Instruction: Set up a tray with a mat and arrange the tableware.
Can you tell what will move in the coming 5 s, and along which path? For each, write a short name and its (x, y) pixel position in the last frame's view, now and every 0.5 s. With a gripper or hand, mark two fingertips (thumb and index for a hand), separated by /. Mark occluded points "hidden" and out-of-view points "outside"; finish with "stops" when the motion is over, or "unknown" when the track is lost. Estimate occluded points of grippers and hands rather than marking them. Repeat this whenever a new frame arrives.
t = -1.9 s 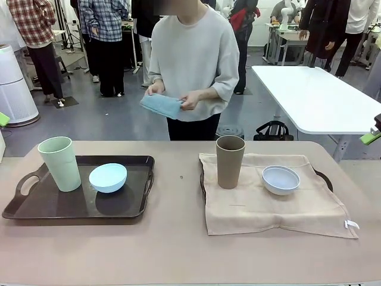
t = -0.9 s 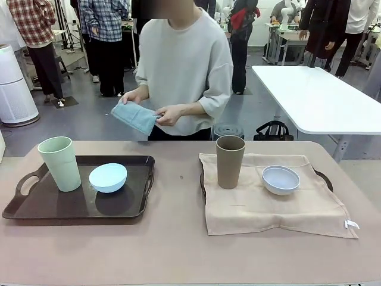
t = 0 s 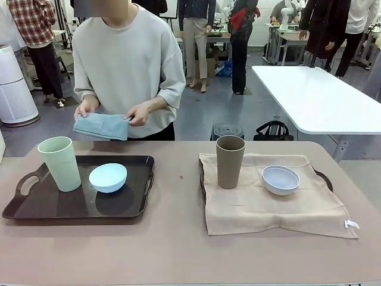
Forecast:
teal cloth mat: (102, 126) (111, 119) (103, 121) (95, 125) (95, 126) (104, 123) (110, 121) (113, 120) (123, 117) (128, 117) (133, 118)
hand on the left: (85, 117)/(76, 120) (92, 110)/(83, 113) (83, 112)/(73, 116) (75, 115)/(65, 120) (75, 116)/(65, 120) (85, 113)/(75, 117) (94, 107)/(82, 111) (100, 96)/(97, 100) (116, 94)/(122, 100) (115, 94)/(121, 101) (118, 98)/(114, 102)
hand on the right: (124, 118)/(129, 122) (134, 110)/(139, 114) (128, 112)/(132, 117) (121, 116)/(125, 120) (121, 116)/(125, 120) (130, 113)/(134, 117) (135, 117)/(140, 122) (135, 120)/(137, 129) (128, 114)/(130, 122) (130, 99)/(129, 102) (137, 95)/(134, 102)
robot's right gripper: outside outside outside outside outside outside outside outside outside (328, 165)/(300, 142) (260, 159)/(228, 143)

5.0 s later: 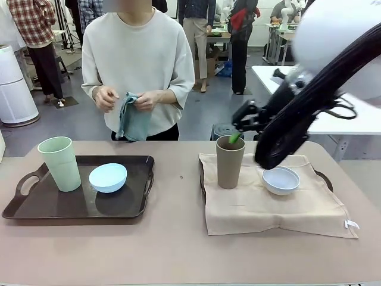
teal cloth mat: (133, 118) (129, 117) (126, 116) (126, 116) (118, 115) (109, 115) (112, 112) (118, 108) (123, 108) (124, 108) (121, 110)
hand on the left: (118, 98)/(114, 102) (121, 92)/(115, 100) (123, 87)/(117, 98) (121, 90)/(117, 99) (100, 87)/(97, 93) (79, 85)/(77, 87) (85, 80)/(84, 82) (96, 74)/(98, 77) (105, 76)/(108, 81) (101, 74)/(104, 78) (88, 77)/(94, 84)
hand on the right: (137, 95)/(134, 102) (131, 92)/(129, 100) (125, 88)/(124, 97) (127, 92)/(124, 98) (135, 99)/(132, 105) (144, 106)/(141, 112) (144, 100)/(141, 106) (141, 91)/(138, 97) (139, 85)/(136, 91) stops
robot's left gripper: outside outside outside outside outside outside outside outside outside/(0, 136) (7, 165)/(19, 146) (13, 167)/(25, 149)
robot's right gripper: (260, 159)/(228, 143) (252, 157)/(221, 141) (254, 156)/(223, 140) (221, 165)/(187, 154) (184, 159)/(150, 155) (170, 158)/(138, 158) (161, 152)/(129, 150) (161, 154)/(128, 152) (141, 172)/(110, 174) (131, 171)/(102, 173) (131, 170)/(102, 172)

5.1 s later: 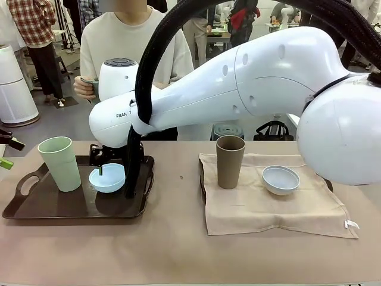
light green cup: (61, 164) (61, 164) (61, 164) (61, 164) (62, 164) (62, 164) (62, 164) (64, 162) (63, 162) (60, 160) (26, 132)
light blue bowl: (108, 178) (108, 178) (108, 178) (108, 178) (108, 178) (108, 178) (108, 178) (108, 178) (103, 180) (100, 178) (84, 138)
teal cloth mat: (120, 111) (123, 112) (128, 110) (128, 110) (128, 111) (127, 112) (121, 116) (121, 118) (122, 118) (121, 115) (117, 102)
hand on the left: (85, 78)/(92, 85) (93, 83)/(96, 91) (110, 78)/(113, 84) (109, 78)/(113, 84) (109, 80)/(112, 86) (108, 85)/(110, 91) (98, 85)/(98, 94) (82, 84)/(84, 95) (76, 78)/(73, 86) (74, 72)/(73, 81) (59, 53)/(63, 61)
hand on the right: (141, 85)/(138, 91) (144, 80)/(140, 86) (141, 83)/(138, 89) (138, 84)/(135, 90) (137, 85)/(134, 91) (138, 87)/(136, 93) (145, 91)/(144, 95) (161, 92)/(160, 97) (168, 83)/(165, 88) (170, 75)/(167, 80) (170, 64)/(167, 69)
robot's left gripper: (12, 167)/(24, 149) (14, 167)/(25, 149) (31, 169)/(40, 153) (43, 172)/(52, 157) (53, 172)/(61, 156) (59, 178)/(67, 162) (64, 183)/(73, 167) (72, 178)/(76, 171) (75, 175)/(76, 174) (68, 179)/(74, 168) (31, 156)/(42, 142)
robot's right gripper: (131, 170)/(102, 172) (134, 169)/(106, 170) (141, 171)/(113, 173) (140, 177)/(113, 180) (139, 178)/(111, 181) (135, 181)/(107, 183) (134, 179)/(106, 180) (125, 181)/(114, 182) (121, 182)/(118, 182) (119, 179)/(118, 179) (108, 139)/(106, 138)

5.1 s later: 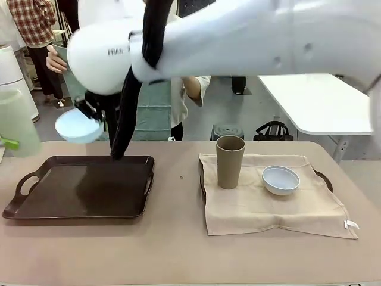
light green cup: (16, 123) (6, 111) (4, 109) (4, 108) (4, 108) (4, 108) (4, 108) (4, 108) (14, 120) (26, 134) (40, 152)
light blue bowl: (79, 126) (75, 118) (73, 116) (72, 116) (73, 116) (73, 116) (73, 116) (73, 116) (90, 131) (104, 147) (105, 157)
teal cloth mat: (116, 98) (94, 114) (87, 146) (82, 173) (79, 194) (80, 200) stops
hand on the left: (54, 47)/(58, 54) (29, 76)/(24, 85) (16, 133)/(14, 139) (4, 167)/(5, 177) (15, 171)/(11, 181) (43, 156)/(37, 166) (57, 152)/(48, 155) (104, 130)/(105, 137) (98, 136)/(96, 142) (91, 142)/(88, 147) (89, 143)/(85, 149)
hand on the right: (170, 61)/(168, 67) (150, 83)/(148, 89) (144, 140)/(140, 146) (141, 174)/(139, 184) (142, 182)/(147, 194) (151, 155)/(157, 164) (158, 150)/(157, 154) (158, 129)/(155, 136) (166, 136)/(167, 142) (172, 142)/(177, 147) (175, 141)/(179, 147)
robot's left gripper: (19, 146)/(31, 131) outside/(12, 114) (4, 134)/(17, 119) (3, 133)/(16, 118) (3, 133)/(16, 118) (3, 133)/(16, 118) (3, 133)/(16, 118) (3, 133)/(16, 118) (4, 134)/(17, 119) (36, 162)/(48, 147) (46, 174)/(57, 159)
robot's right gripper: (104, 128)/(102, 127) (100, 118)/(98, 118) (100, 119)/(98, 119) (100, 119)/(98, 119) (100, 119)/(98, 118) (100, 119)/(98, 118) (100, 119)/(98, 118) (100, 119)/(98, 118) (106, 123)/(104, 123) (126, 153)/(125, 153) (126, 160)/(125, 160)

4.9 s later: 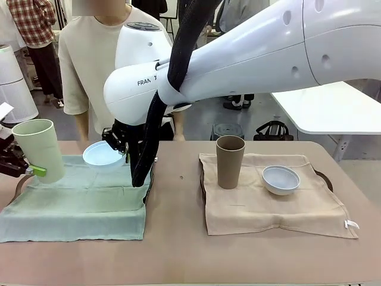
light green cup: (40, 151) (42, 155) (51, 161) (59, 166) (63, 168) stops
light blue bowl: (105, 156) (107, 160) (109, 167) (111, 173) (113, 179) (117, 182) stops
hand on the left: (88, 143)/(84, 149) (95, 142)/(92, 148) (105, 142)/(102, 147) (115, 141)/(112, 146) (119, 140)/(116, 146) (113, 141)/(111, 147) stops
hand on the right: (174, 141)/(178, 147) (177, 141)/(182, 147) (182, 141)/(187, 147) (187, 141)/(192, 147) (190, 141)/(194, 147) (184, 141)/(188, 147) stops
robot's left gripper: (46, 174)/(57, 159) (47, 177)/(59, 163) (56, 182)/(67, 168) (64, 186)/(75, 171) (68, 189)/(77, 174) (68, 189)/(77, 172) (64, 188)/(73, 170) (48, 188)/(55, 171) (14, 179)/(23, 161) (8, 155)/(2, 137) outside
robot's right gripper: (126, 160)/(125, 160) (128, 164)/(126, 164) (129, 172)/(127, 172) (131, 177)/(129, 176) (132, 180)/(130, 180) (138, 183)/(128, 181) (143, 179)/(121, 176) (152, 164)/(128, 162) (173, 153)/(147, 152) (183, 145)/(155, 143) (188, 140)/(157, 138)

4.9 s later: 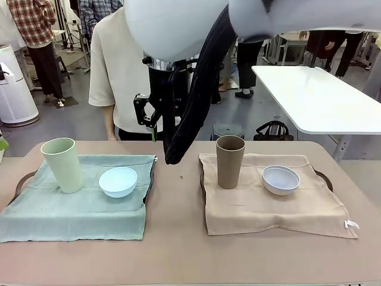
robot's left gripper: (2, 148)/outside outside outside outside outside outside outside outside outside outside outside
robot's right gripper: (187, 140)/(156, 139) (190, 139)/(158, 137) (189, 139)/(157, 137) (189, 139)/(157, 137) (190, 140)/(158, 138) (235, 164)/(202, 158) (320, 164)/(284, 158) (318, 165)/(282, 160) (373, 165)/(343, 165) outside outside

